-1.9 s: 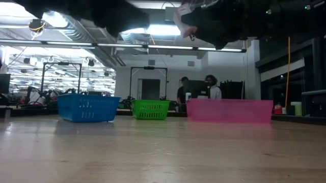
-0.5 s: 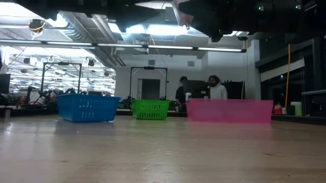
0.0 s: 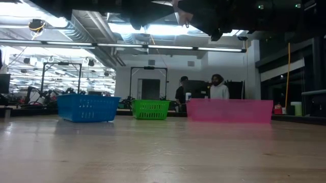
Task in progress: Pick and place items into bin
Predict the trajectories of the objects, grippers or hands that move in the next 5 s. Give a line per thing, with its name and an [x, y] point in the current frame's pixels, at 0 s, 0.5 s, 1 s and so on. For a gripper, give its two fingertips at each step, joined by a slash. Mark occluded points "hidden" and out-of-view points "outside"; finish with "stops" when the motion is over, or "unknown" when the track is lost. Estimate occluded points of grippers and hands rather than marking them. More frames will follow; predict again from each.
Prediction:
small pink-white packet: [182, 11] [182, 11] [182, 11] [182, 13] [182, 15] [181, 16] [167, 22] [135, 36] [110, 58] [95, 86] hidden
robot's left gripper: [174, 9]/outside [175, 12]/outside [178, 14]/outside [183, 7]/outside [188, 14]/[190, 1] [188, 15]/[190, 6] [179, 15]/[179, 7] [149, 24]/[148, 18] [119, 57]/[120, 55] [102, 82]/[104, 82] [98, 99]/[99, 102]
robot's right gripper: [179, 10]/[179, 18] [179, 11]/[179, 19] [179, 11]/[179, 19] [179, 11]/[179, 19] [179, 15]/[178, 22] [179, 15]/[179, 22] [179, 11]/[178, 23] [179, 16]/[179, 23] [178, 27]/[178, 27] [179, 36]/[179, 36] [179, 40]/[179, 40]

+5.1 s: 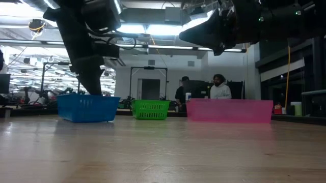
robot's left gripper: [98, 99]/[100, 102] [100, 98]/[99, 100] [108, 47]/[108, 47] [86, 16]/[86, 16] [81, 32]/[81, 32] [87, 39]/[87, 39] [87, 44]/[87, 44] stops
robot's right gripper: [179, 40]/[179, 40] [179, 41]/[179, 41] [179, 41]/[179, 41] [179, 43]/[179, 43] [179, 38]/[179, 38] [190, 13]/[190, 13] [234, 15]/[234, 15] [249, 46]/[249, 46] [249, 46]/[249, 46] [253, 44]/[253, 44] [275, 40]/[275, 40]

